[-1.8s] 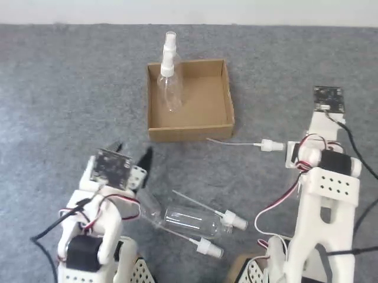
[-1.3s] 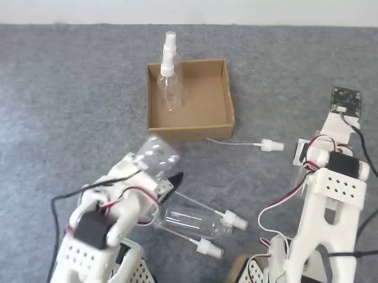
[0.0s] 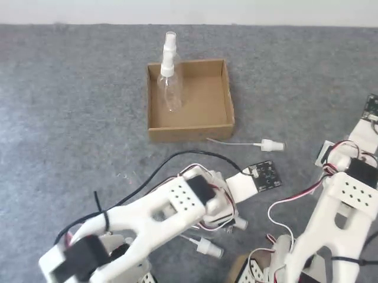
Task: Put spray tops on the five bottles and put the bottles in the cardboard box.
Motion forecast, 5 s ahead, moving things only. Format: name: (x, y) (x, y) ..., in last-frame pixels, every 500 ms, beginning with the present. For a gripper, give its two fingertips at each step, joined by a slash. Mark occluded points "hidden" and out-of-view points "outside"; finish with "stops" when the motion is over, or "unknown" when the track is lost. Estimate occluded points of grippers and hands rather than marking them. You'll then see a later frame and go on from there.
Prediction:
white spray top with tube: (221, 214) (225, 208) hidden hidden hidden hidden hidden hidden hidden hidden (182, 120)
clear plastic bottle: (196, 221) (196, 223) (196, 223) (196, 223) (196, 223) (196, 223) (197, 224) (199, 226) (198, 218) (197, 207) (196, 208)
left gripper: (219, 202)/(228, 222) (228, 203)/(236, 221) (232, 206)/(237, 216) (235, 207)/(239, 217) (238, 207)/(242, 216) (241, 201)/(245, 210) (242, 196)/(246, 206) (237, 187)/(242, 196) (221, 163)/(227, 171) (201, 138)/(209, 143) (185, 120)/(197, 124)
right gripper: (321, 167)/(345, 177) (321, 167)/(345, 177) (321, 167)/(345, 177) (321, 167)/(345, 177) (321, 167)/(345, 177) (321, 167)/(345, 177) (321, 167)/(345, 177) (321, 167)/(345, 177) (316, 165)/(341, 174) (302, 158)/(328, 163) (285, 149)/(313, 150)

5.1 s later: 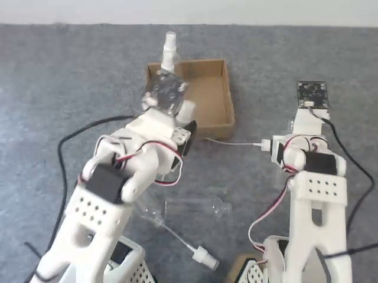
white spray top with tube: (182, 120) (140, 113) (118, 108) (105, 99) (100, 91) (105, 90) (119, 93) (129, 97) (147, 108) (158, 124) (164, 136)
clear plastic bottle: (295, 144) (272, 141) (237, 130) (217, 130) (201, 141) (186, 153) (182, 154) (182, 154) (183, 156) stops
left gripper: (182, 117)/(195, 120) (132, 104)/(154, 104) (107, 99)/(127, 95) (92, 91)/(113, 84) (86, 85)/(107, 76) (90, 86)/(112, 75) (104, 88)/(126, 78) (115, 92)/(137, 84) (135, 99)/(156, 96) (141, 101)/(170, 101) (130, 100)/(162, 100)
right gripper: (282, 147)/(309, 148) (257, 143)/(286, 139) (220, 129)/(249, 121) (199, 128)/(227, 115) (184, 141)/(210, 123) (168, 154)/(191, 133) (164, 155)/(186, 133) (164, 156)/(186, 134) (165, 158)/(186, 137) stops

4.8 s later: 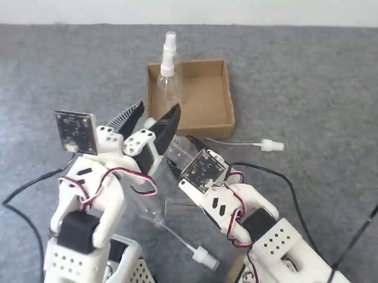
white spray top with tube: (164, 136) (165, 138) (168, 140) (171, 142) (173, 143) (171, 144) (170, 145) (169, 147) (170, 152) (170, 155) (178, 149)
clear plastic bottle: (184, 156) (185, 157) (185, 158) (185, 158) (184, 158) (183, 159) (181, 160) (179, 161) (176, 164) (175, 165) (183, 160)
left gripper: (142, 101)/(179, 103) (105, 97)/(129, 93) (105, 102)/(125, 98) (125, 110)/(142, 109) (138, 116)/(153, 118) (131, 119)/(147, 119) (124, 121)/(140, 121) (123, 124)/(139, 124) (140, 127)/(154, 129) (142, 129)/(158, 132) (123, 133)/(139, 134)
right gripper: (167, 157)/(188, 136) (167, 160)/(189, 138) (168, 160)/(189, 138) (168, 160)/(189, 138) (168, 160)/(188, 138) (166, 161)/(187, 138) (163, 162)/(185, 138) (161, 163)/(182, 140) (159, 169)/(178, 143) (159, 168)/(177, 142) (166, 161)/(187, 138)

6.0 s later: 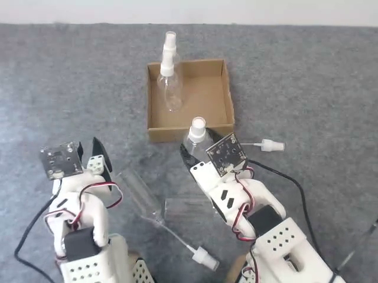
white spray top with tube: (197, 134) (186, 114) (174, 93) (165, 76) (163, 75) (164, 83) (167, 90) (168, 93) (168, 97) (167, 99) hidden
clear plastic bottle: (199, 148) (188, 129) (176, 110) (167, 95) (165, 94) (165, 100) (168, 106) (169, 108) (169, 112) stops
left gripper: (80, 141)/(94, 137) (85, 145)/(101, 142) (90, 149)/(107, 146) (94, 152)/(112, 150) stops
right gripper: (181, 144)/(208, 128) (171, 126)/(198, 112) (161, 108)/(187, 95) (152, 93)/(178, 82) (148, 91)/(176, 80) (150, 97)/(177, 86) (153, 103)/(180, 93) (154, 104)/(181, 95) (154, 108)/(181, 98) (154, 110)/(181, 100) (154, 113)/(182, 103)

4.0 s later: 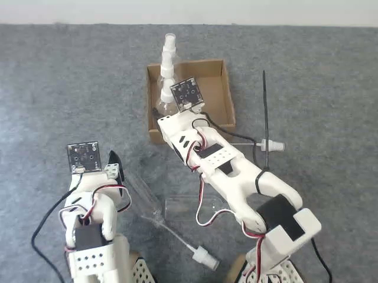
right gripper: (154, 108)/(181, 98) (154, 110)/(181, 100) (154, 113)/(182, 103) (156, 115)/(185, 105) (159, 115)/(190, 104) (166, 120)/(199, 109) (180, 141)/(211, 129) (189, 166)/(219, 154) (179, 209)/(209, 203) (186, 221)/(212, 211) (192, 216)/(218, 208)

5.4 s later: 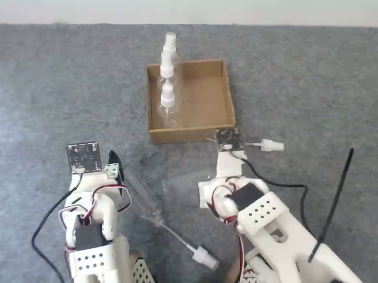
clear plastic bottle: (194, 185) (192, 169) (192, 169) hidden hidden hidden (201, 169) (210, 177) hidden hidden (216, 178)
right gripper: (208, 192)/(235, 188) (202, 190)/(230, 187) (185, 180)/(219, 181) (174, 171)/(210, 176) (174, 167)/(209, 175) (177, 166)/(213, 177) (182, 170)/(219, 180) (190, 182)/(229, 185) (209, 200)/(246, 199) (204, 193)/(242, 186) (203, 182)/(233, 173)

